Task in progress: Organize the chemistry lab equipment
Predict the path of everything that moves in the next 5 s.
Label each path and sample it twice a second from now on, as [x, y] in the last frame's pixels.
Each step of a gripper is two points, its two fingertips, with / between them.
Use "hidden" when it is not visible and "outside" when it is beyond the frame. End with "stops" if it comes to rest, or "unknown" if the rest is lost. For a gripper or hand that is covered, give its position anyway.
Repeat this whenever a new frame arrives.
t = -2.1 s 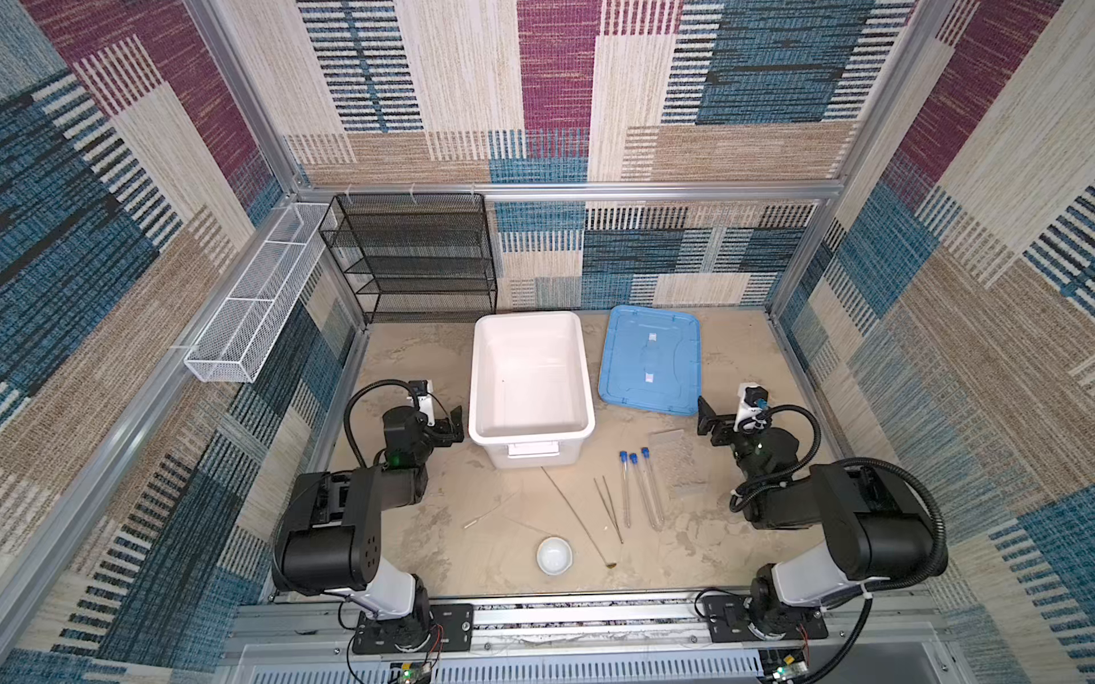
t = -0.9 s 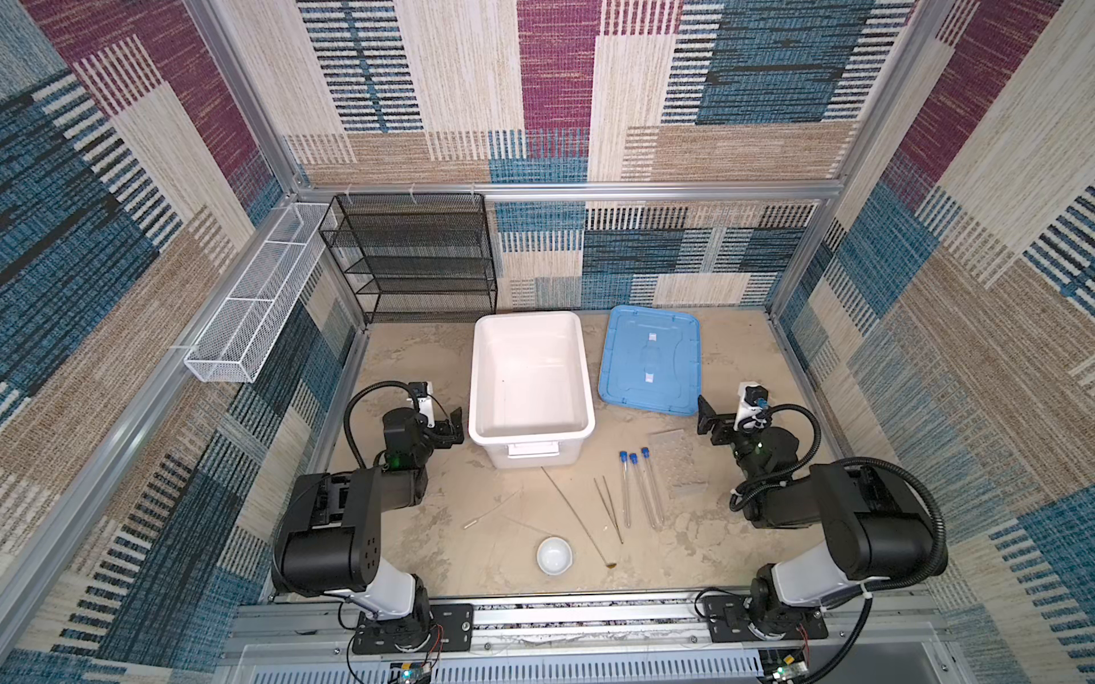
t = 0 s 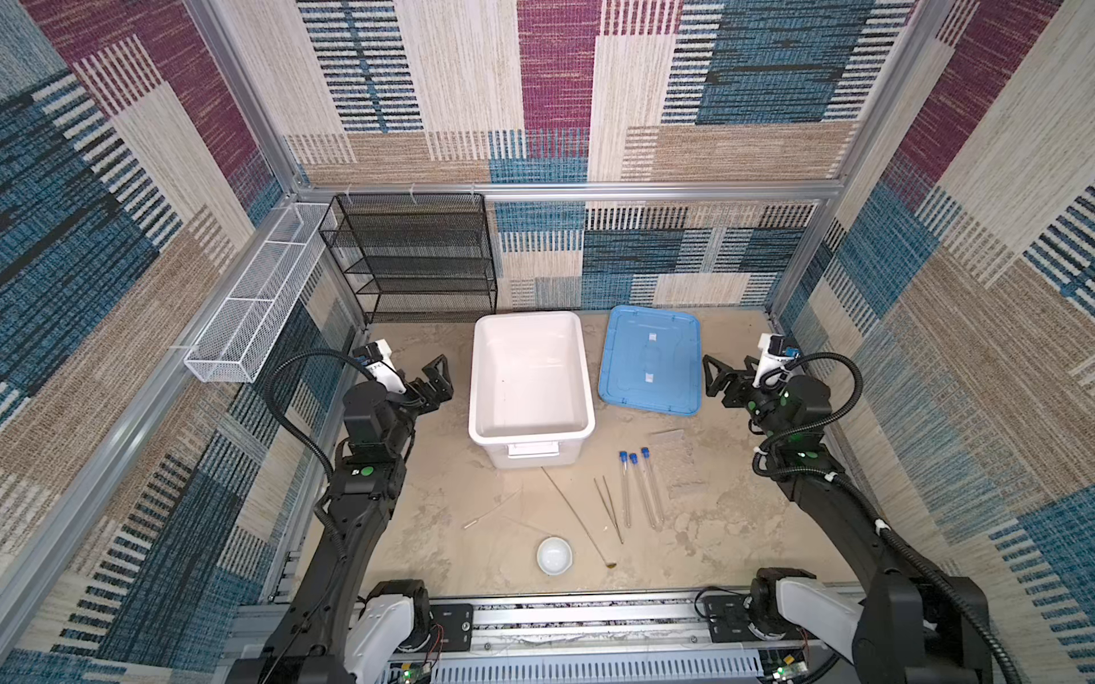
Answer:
blue-capped test tube: [624, 489] [624, 489] [624, 489] [624, 489] [624, 489] [624, 489] [624, 489] [623, 488] [624, 483] [631, 475] [637, 467]
robot's left gripper: [403, 372]/[443, 358] [499, 385]/[546, 389] [620, 452]/[659, 473] [634, 471]/[657, 481] [627, 480]/[644, 487] [622, 490]/[635, 495] [625, 493]/[635, 497] [625, 491]/[631, 494] [628, 481]/[634, 483] [638, 465]/[644, 468] [640, 461]/[645, 465]
robot's right gripper: [706, 358]/[745, 359] [680, 389]/[710, 391] [675, 410]/[702, 412] [686, 416]/[710, 420] [689, 419]/[714, 424] [690, 420]/[714, 425] [691, 420]/[716, 425] [692, 420]/[717, 425] [680, 424]/[708, 429] [662, 421]/[679, 422] [652, 428]/[662, 429]

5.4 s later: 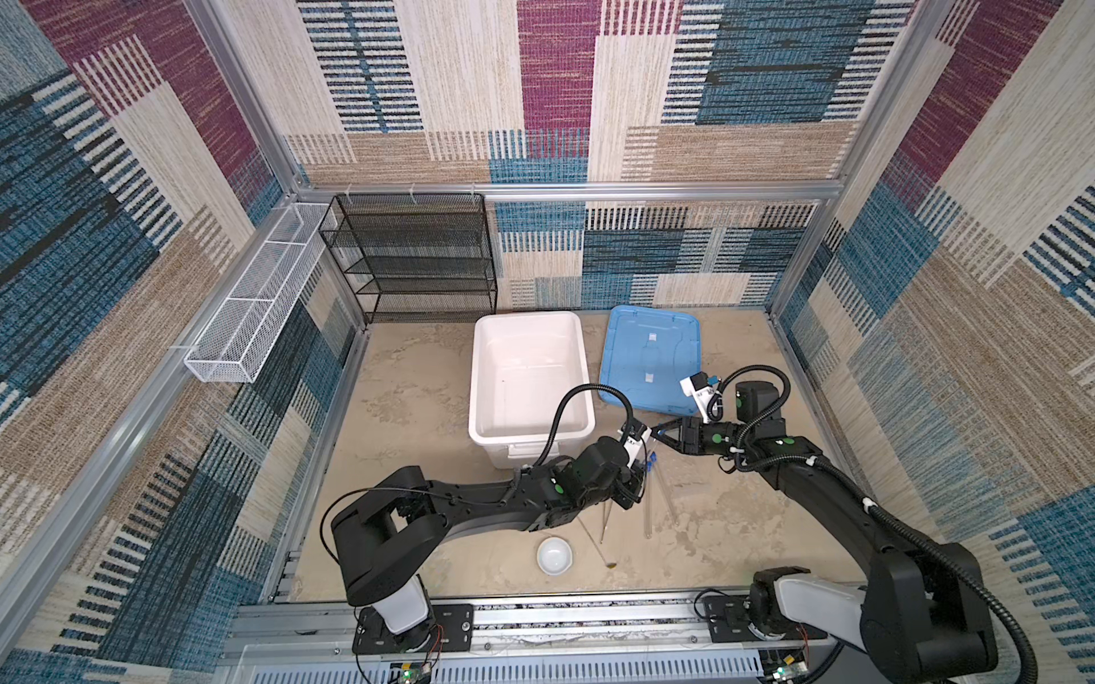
blue-capped test tube: [643, 460] [643, 459] [659, 445] [686, 427] [694, 423] [694, 425] [693, 427] [688, 431] stops
robot's left gripper: [639, 465]/[644, 468] [640, 468]/[646, 472] [637, 441]/[678, 468] [652, 452]/[694, 470] [647, 462]/[690, 478] [642, 467]/[685, 482] [641, 467]/[684, 481] [639, 469]/[682, 483] [631, 470]/[674, 483] [625, 475]/[668, 491] [633, 493]/[664, 511]
robot's right gripper: [650, 432]/[657, 432] [650, 436]/[653, 437] [660, 422]/[665, 422] [697, 392]/[705, 392] [702, 396]/[710, 396] [701, 398]/[709, 398] [703, 403]/[711, 404] [694, 405]/[702, 406] [683, 403]/[699, 403] [679, 385]/[724, 390] [674, 424]/[715, 434]

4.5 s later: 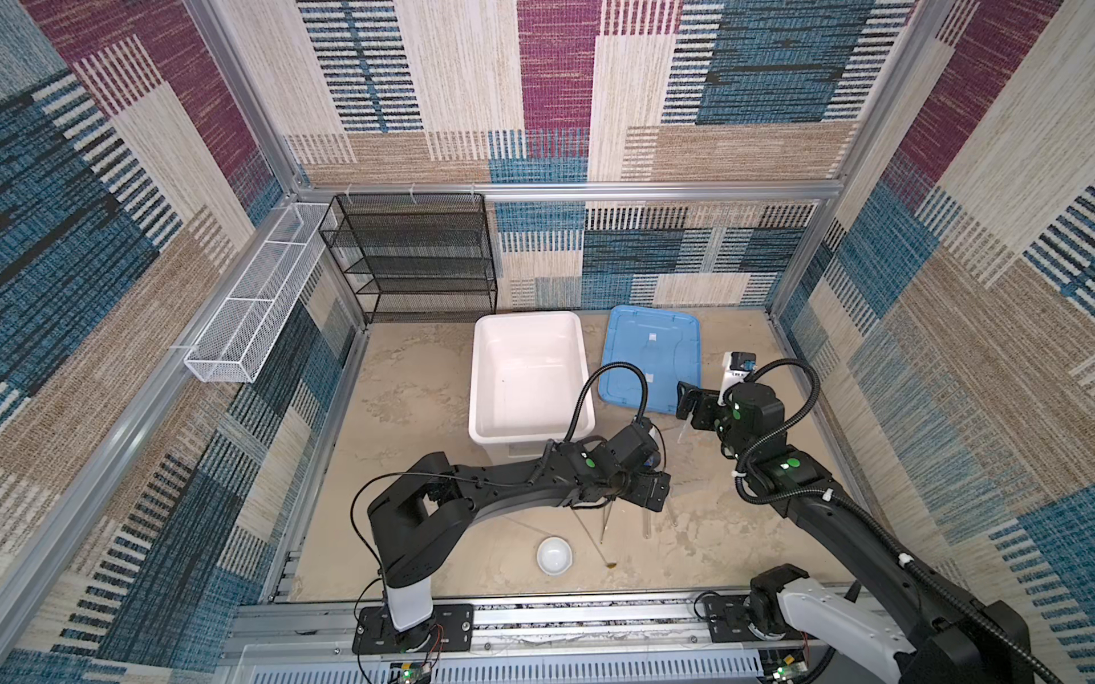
blue-capped test tube: [648, 499] [648, 499] [648, 499] [645, 497] [639, 491] [635, 488] [633, 486] [636, 488] [639, 491] [635, 489] [633, 481]
robot's left gripper: [625, 475]/[668, 491] [633, 493]/[664, 511] [634, 499]/[655, 513] [629, 498]/[641, 506] [626, 497]/[634, 502] [619, 498]/[626, 502] [632, 489]/[639, 492] [623, 496]/[638, 503] stops
robot's right gripper: [679, 385]/[724, 390] [674, 424]/[715, 434] [676, 437]/[716, 449] [679, 434]/[718, 448] [674, 437]/[713, 450] [666, 441]/[702, 451] [664, 437]/[697, 448] [666, 437]/[700, 447] stops

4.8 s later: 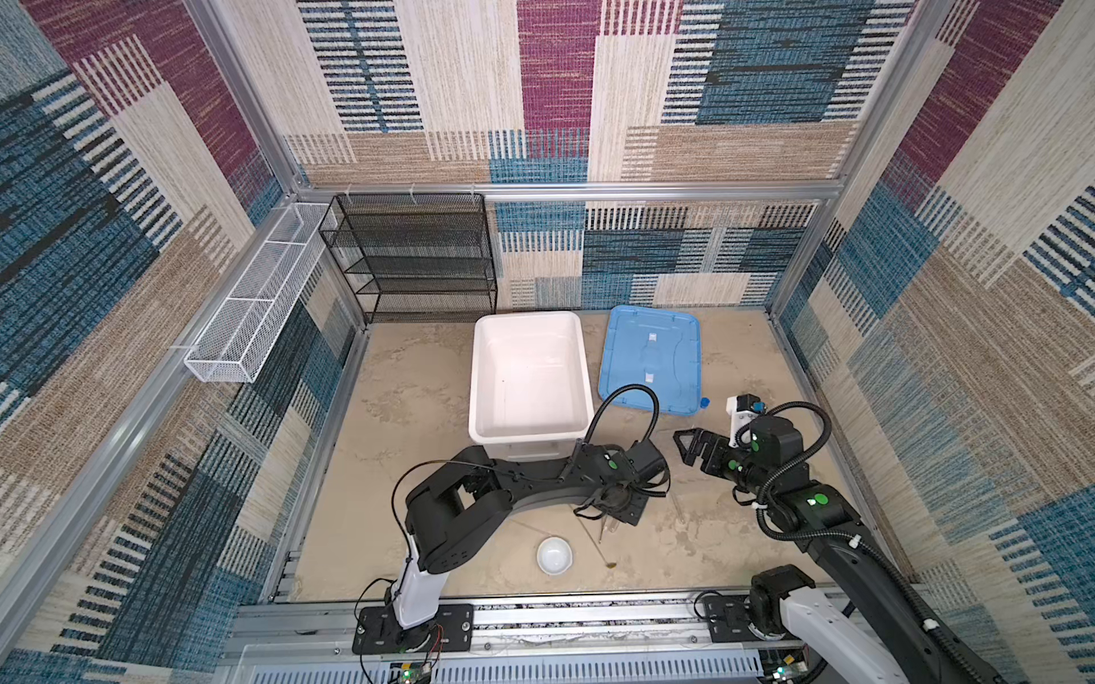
blue-capped test tube: [630, 487] [639, 469] [644, 462] [645, 462] [659, 454] [680, 442] [707, 436] [706, 439] [703, 439] [699, 438] [691, 433]
robot's left gripper: [622, 506]/[628, 509] [629, 488]/[634, 491] [639, 485]/[644, 488] [639, 486]/[644, 489] [631, 481]/[653, 496] [636, 467]/[674, 492] stops
robot's right gripper: [675, 435]/[711, 446] [657, 433]/[683, 442] [647, 438]/[662, 444] [649, 442]/[656, 444] [650, 445]/[655, 446] [672, 419]/[679, 419] [713, 406]/[722, 407] [718, 410]/[726, 412] [718, 409]/[727, 411] [712, 414]/[721, 415] [699, 412]/[708, 412]

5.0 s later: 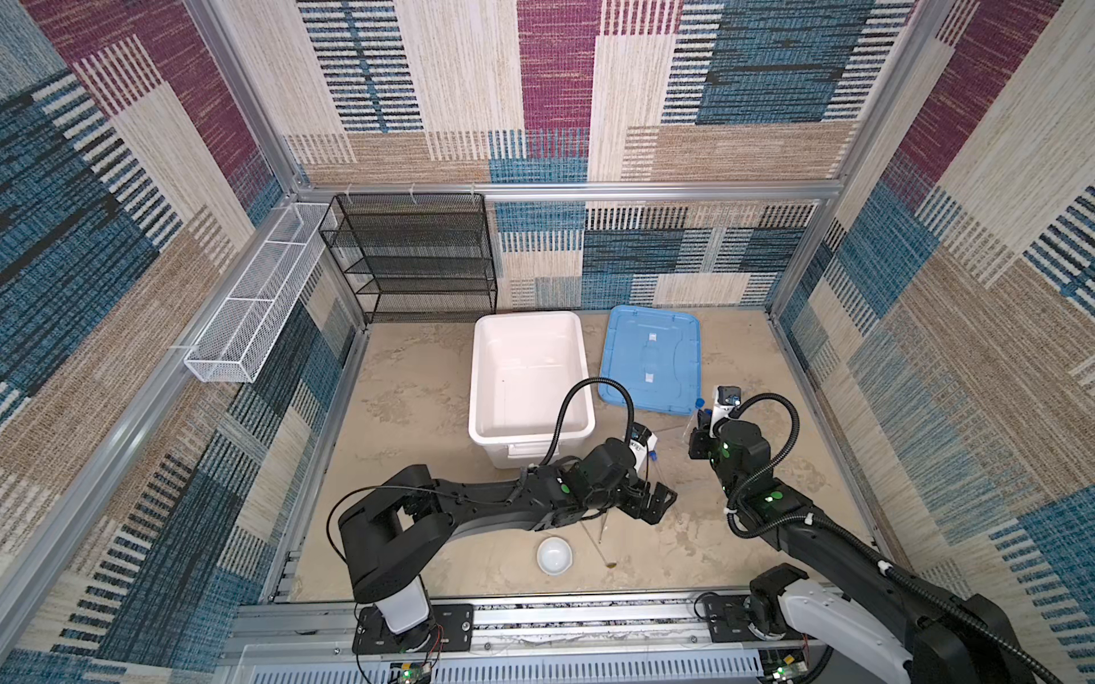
blue-capped test tube: [669, 486] [666, 486] [666, 486] hidden hidden hidden hidden hidden [642, 458] [638, 451] [637, 450]
robot's left gripper: [637, 476]/[675, 497] [637, 473]/[676, 494] [647, 477]/[679, 493] [646, 487]/[680, 505] [645, 487]/[670, 503] [634, 494]/[645, 500] [626, 491]/[632, 494] [623, 492]/[628, 495] [629, 484]/[635, 487] [629, 474]/[634, 477] [625, 469]/[631, 473]
robot's right gripper: [700, 413]/[709, 413] [688, 410]/[714, 409] [701, 397]/[747, 409] [721, 411]/[766, 428] [721, 413]/[767, 430] [720, 414]/[766, 430] [718, 414]/[764, 430] [689, 421]/[733, 429] [662, 415]/[698, 419] [643, 413]/[667, 415] [636, 423]/[648, 423]

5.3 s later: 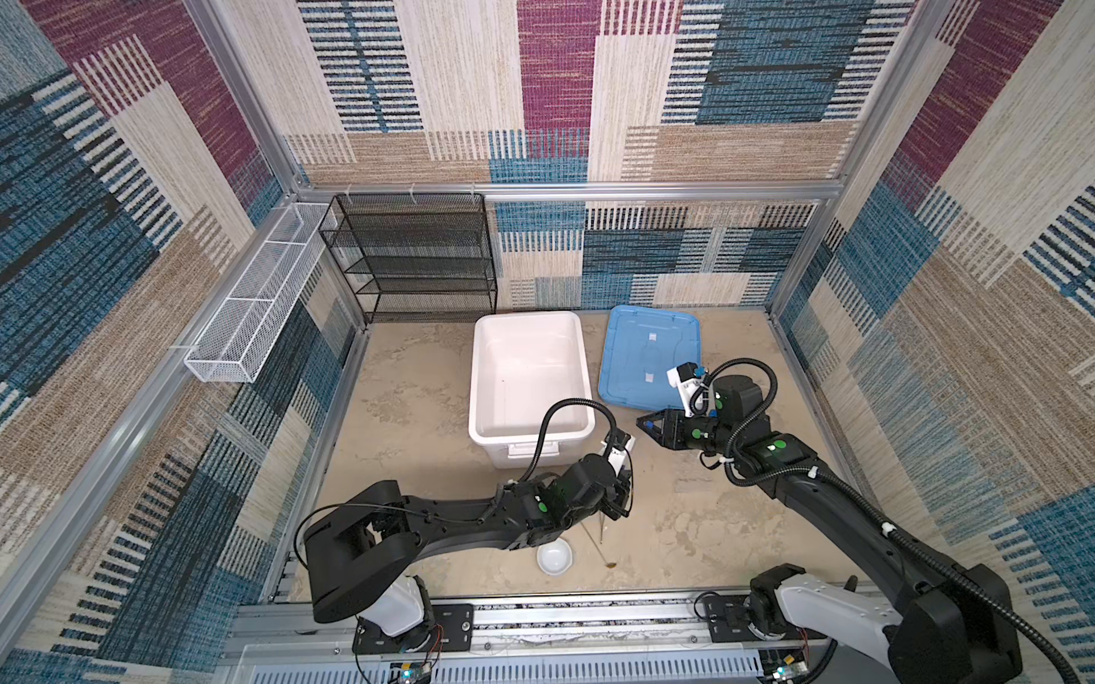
blue-capped test tube: [637, 450] [637, 450] [638, 450] [644, 453] [664, 453] [688, 453] [707, 453] stops
robot's left gripper: [625, 470]/[630, 474] [625, 470]/[630, 473] [625, 470]/[630, 474] [611, 457]/[651, 482] [633, 453]/[672, 478] [643, 459]/[680, 484] [644, 464]/[680, 489] [648, 469]/[684, 493] [650, 469]/[685, 493] [650, 469]/[685, 493] [646, 443]/[684, 468]
robot's right gripper: [637, 422]/[646, 422] [634, 426]/[643, 427] [636, 427]/[641, 428] [639, 427]/[644, 427] [666, 423]/[673, 423] [712, 421]/[720, 423] [723, 432]/[732, 434] [730, 427]/[739, 429] [725, 429]/[734, 432] [716, 429]/[741, 436] [722, 405]/[770, 425]

